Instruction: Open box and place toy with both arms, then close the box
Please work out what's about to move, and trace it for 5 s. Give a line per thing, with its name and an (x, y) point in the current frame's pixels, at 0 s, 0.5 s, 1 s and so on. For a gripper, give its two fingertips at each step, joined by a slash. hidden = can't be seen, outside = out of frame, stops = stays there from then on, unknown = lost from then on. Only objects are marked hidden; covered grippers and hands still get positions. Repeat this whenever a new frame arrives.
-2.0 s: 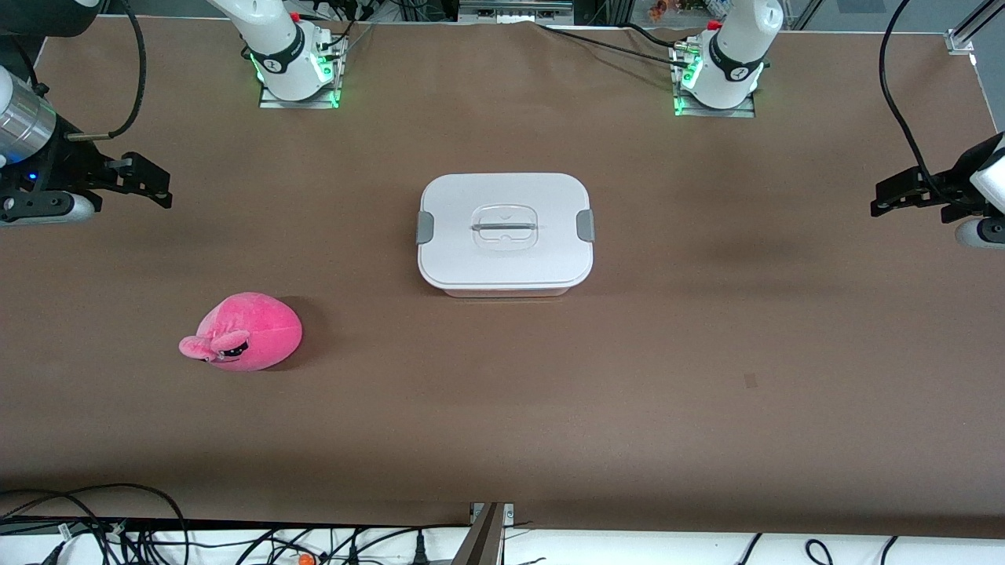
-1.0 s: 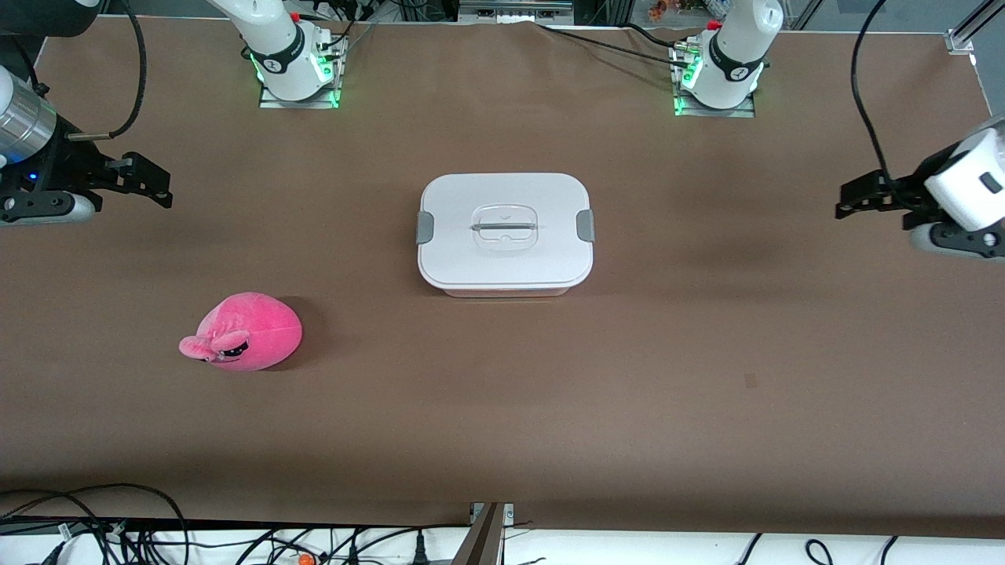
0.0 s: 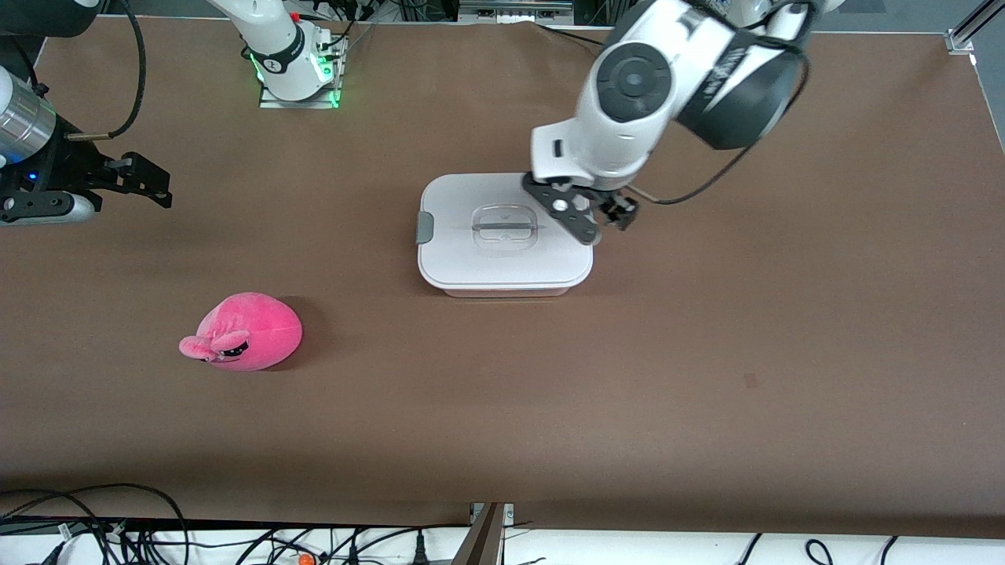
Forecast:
white box lid: (504, 229) (504, 229) (504, 229) (504, 229) (504, 229) (504, 229) (505, 229) (539, 224) (690, 281) (831, 293) (889, 289)
pink plush toy: (245, 331) (245, 331) (245, 331) (245, 331) (245, 331) (245, 331) (243, 332) (235, 309) (294, 262) (364, 231) (428, 223)
robot's left gripper: (567, 183)/(608, 218) (521, 191)/(546, 232) (504, 209)/(518, 251) (497, 208)/(509, 248) (505, 210)/(513, 238) (511, 221)/(511, 224) (511, 218)/(512, 221) (538, 204)/(539, 207) (699, 249)/(701, 253) (849, 275)/(852, 279) (918, 270)/(921, 274)
robot's right gripper: (102, 205)/(166, 202) (112, 216)/(175, 213) (161, 268)/(216, 264) (176, 306)/(227, 298) (195, 324)/(241, 317) (211, 326)/(240, 321) (220, 327)/(225, 326) (202, 301)/(207, 300) (265, 256)/(269, 253) (357, 217)/(359, 213) (429, 207)/(431, 203)

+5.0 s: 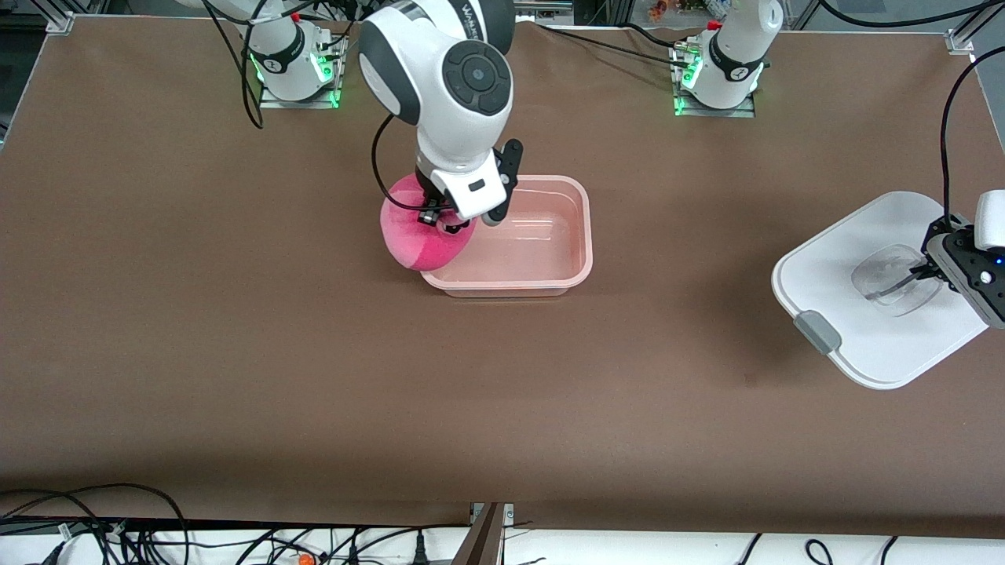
white box lid: (889, 289) (887, 284) (884, 282) (882, 282) (870, 280) (827, 277) (783, 273) (718, 262) (628, 244) (539, 225) (513, 228)
pink plush toy: (427, 223) (447, 230) (461, 237) (479, 244) (488, 248) (500, 248) (511, 248) (517, 248) hidden hidden hidden
robot's left gripper: (918, 270)/(921, 274) (916, 266)/(919, 269) (914, 265)/(916, 269) (912, 265)/(914, 269) (911, 262)/(913, 266) (905, 261)/(907, 265) (846, 263)/(848, 267) (734, 254)/(735, 258) (607, 224)/(607, 228) (539, 210)/(540, 213) (519, 218)/(519, 221)
robot's right gripper: (428, 207)/(429, 203) (456, 214)/(457, 210) (464, 225)/(465, 221) (479, 240)/(480, 236) (500, 251)/(504, 239) (522, 252)/(539, 217) (429, 282)/(468, 245) (268, 267)/(326, 236) (176, 192)/(236, 178) (149, 188)/(208, 186) (137, 194)/(198, 193)

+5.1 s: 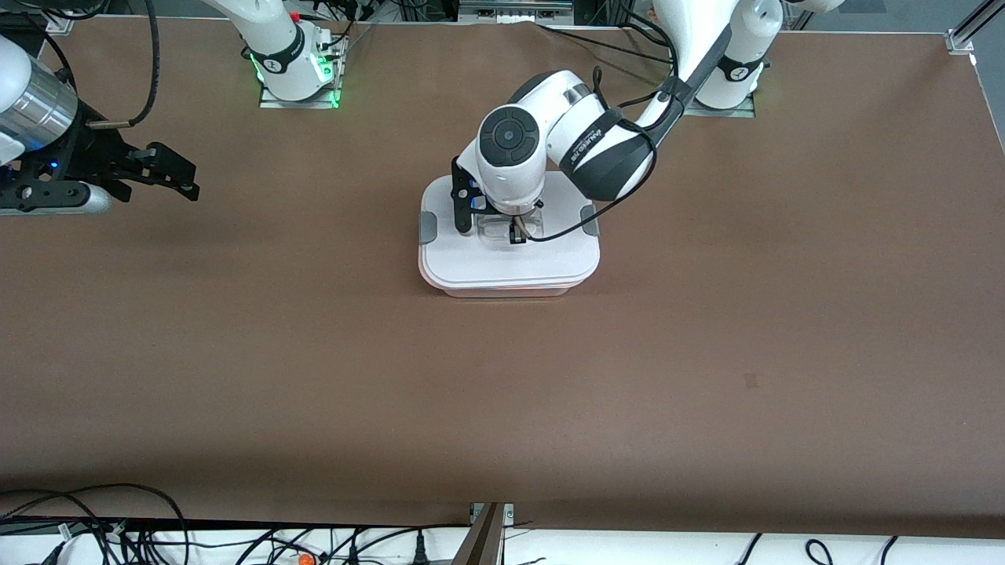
robot's left gripper: (517, 218)/(517, 222) (517, 223)/(518, 226) (513, 223)/(513, 226) (510, 222)/(510, 226) (511, 220)/(511, 223) (511, 219)/(511, 223) (512, 221)/(512, 224) (517, 216)/(517, 240) (538, 233)/(551, 280) (608, 281)/(638, 328) (750, 311)/(804, 354)

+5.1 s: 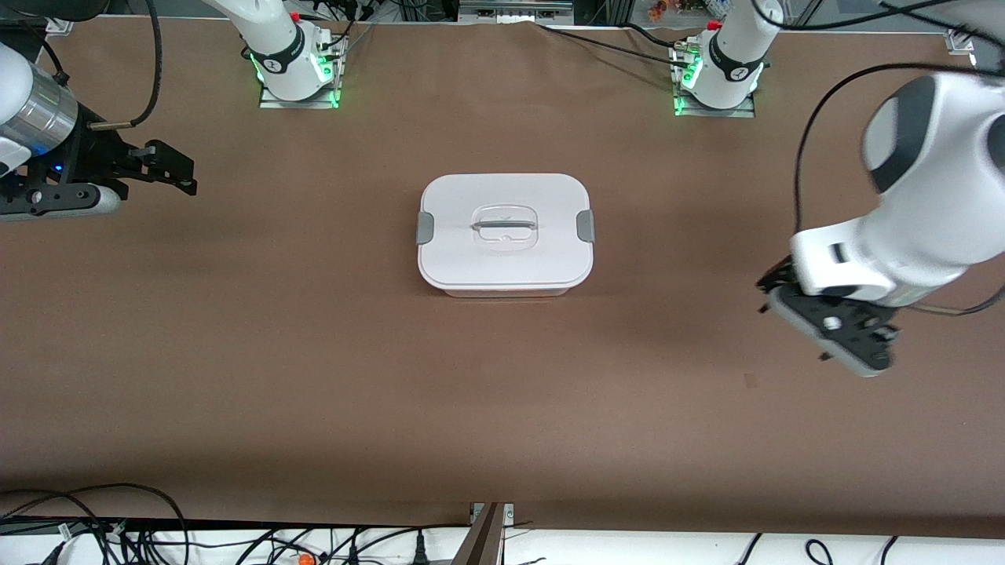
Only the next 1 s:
robot's left gripper: (766, 310)/(822, 352) (873, 252)/(946, 270) (867, 221)/(936, 224)

